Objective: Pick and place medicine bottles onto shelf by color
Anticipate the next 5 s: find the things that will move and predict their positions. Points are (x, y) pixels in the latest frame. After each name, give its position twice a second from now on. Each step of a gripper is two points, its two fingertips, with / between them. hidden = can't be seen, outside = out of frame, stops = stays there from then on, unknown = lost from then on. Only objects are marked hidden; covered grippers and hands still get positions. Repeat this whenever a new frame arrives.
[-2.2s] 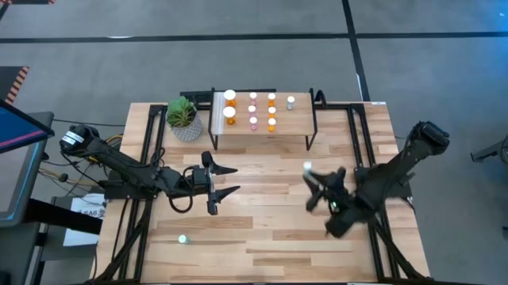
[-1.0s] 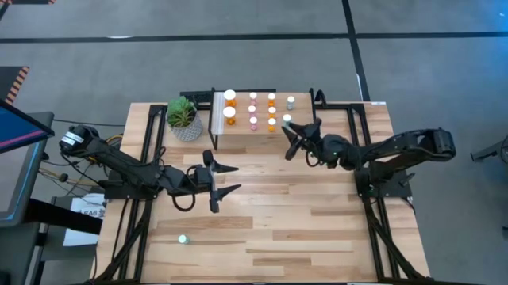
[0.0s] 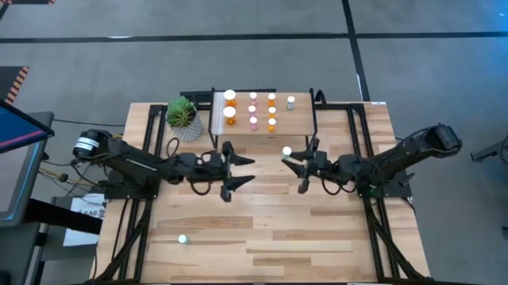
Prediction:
green bottle with white cap: (286, 154) (286, 160) (286, 167) stops
robot's left gripper: (254, 163)/(255, 177) (279, 158)/(280, 175) (280, 158)/(281, 176) (285, 160)/(286, 178) (287, 162)/(288, 176) (287, 164)/(288, 173) (287, 162)/(288, 172) (287, 162)/(288, 173) (287, 165)/(288, 171) stops
robot's right gripper: (282, 158)/(284, 152) (282, 170)/(284, 163) (283, 174)/(284, 167) (282, 174)/(283, 168) (282, 175)/(283, 168) (282, 175)/(283, 168) (282, 175)/(283, 168) (282, 175)/(283, 169) (282, 175)/(283, 168) (282, 178)/(283, 167) (289, 172)/(291, 159)

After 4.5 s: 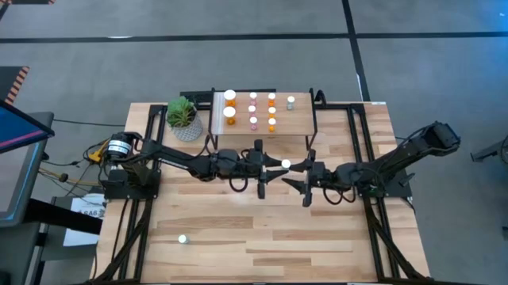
green bottle with white cap: (286, 166) (285, 165) (285, 167) (285, 167) (285, 168) (286, 165) (288, 153) (292, 137) (295, 119) (293, 115) (291, 113)
robot's left gripper: (287, 164)/(288, 169) (286, 163)/(287, 168) (286, 166)/(286, 171) (285, 167)/(286, 172) (285, 167)/(286, 172) (285, 168)/(286, 173) (282, 160)/(284, 172) (268, 146)/(272, 159) (262, 149)/(266, 163) (264, 151)/(267, 166) (253, 146)/(255, 160)
robot's right gripper: (281, 178)/(283, 167) (289, 171)/(292, 158) (285, 170)/(286, 158) (280, 172)/(280, 159) (279, 170)/(280, 160) (279, 169)/(280, 162) (280, 164)/(280, 157) (287, 136)/(289, 129) (289, 118)/(293, 113) (285, 114)/(289, 109) (286, 111)/(290, 106)

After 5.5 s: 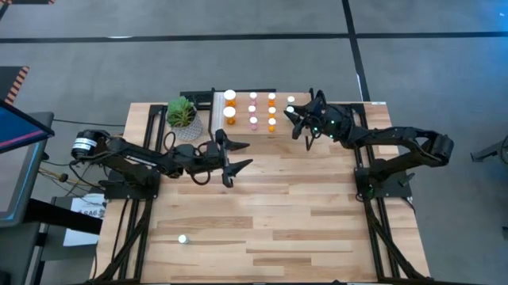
robot's left gripper: (250, 145)/(253, 159) (250, 146)/(253, 160) (250, 146)/(253, 160) (250, 146)/(253, 160) (251, 147)/(253, 161) (251, 147)/(253, 161) (249, 159)/(253, 174) (245, 180)/(247, 195) (222, 207)/(222, 221) (188, 233)/(188, 245) (182, 229)/(183, 245)
robot's right gripper: (284, 111)/(289, 106) (281, 112)/(285, 107) (284, 111)/(288, 106) (285, 112)/(290, 107) (284, 114)/(290, 107) (292, 114)/(299, 107) (300, 143)/(303, 132) (303, 193)/(303, 179) (301, 236)/(298, 221) stops

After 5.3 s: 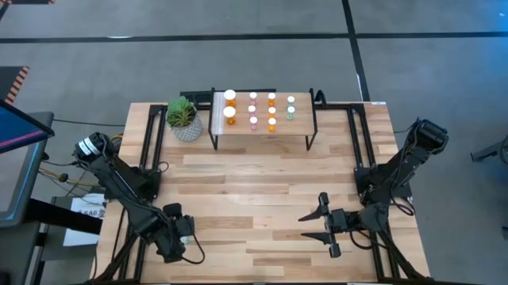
green bottle with white cap: (183, 239) hidden hidden hidden hidden (245, 180) (253, 180) stops
robot's left gripper: (183, 228)/(183, 244) (183, 229)/(182, 245) (183, 233)/(183, 242) (192, 232)/(192, 237) (228, 197)/(227, 203) (241, 175)/(240, 181) (251, 174)/(250, 180) stops
robot's right gripper: (301, 234)/(299, 220) (300, 233)/(298, 219) (300, 233)/(298, 219) (300, 233)/(298, 219) (303, 233)/(301, 219) (293, 224)/(292, 211) (292, 197)/(293, 185) (285, 192)/(285, 178) (278, 190)/(279, 175) (274, 189)/(275, 173) (271, 188)/(273, 173)

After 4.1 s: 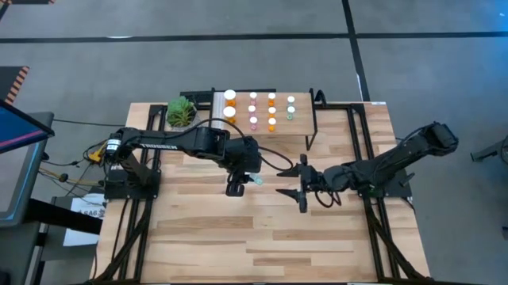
green bottle with white cap: (256, 179) (256, 179) (256, 179) (256, 178) (255, 179) (254, 180) (254, 177) (276, 156) (293, 133) (294, 127) (293, 126)
robot's left gripper: (253, 173)/(252, 180) (253, 174)/(252, 180) (253, 174)/(252, 180) (254, 174)/(253, 180) (253, 176)/(252, 182) (252, 176)/(251, 182) (255, 169)/(253, 181) (245, 150)/(244, 165) (249, 153)/(249, 168) (248, 156)/(248, 172) (248, 158)/(247, 173)
robot's right gripper: (276, 190)/(277, 174) (273, 188)/(275, 173) (271, 186)/(272, 171) (263, 188)/(265, 173) (253, 187)/(255, 173) (255, 185)/(255, 178) (255, 184)/(255, 179) (274, 163)/(275, 157) (293, 136)/(296, 131) (288, 131)/(291, 127) (291, 129)/(294, 125)

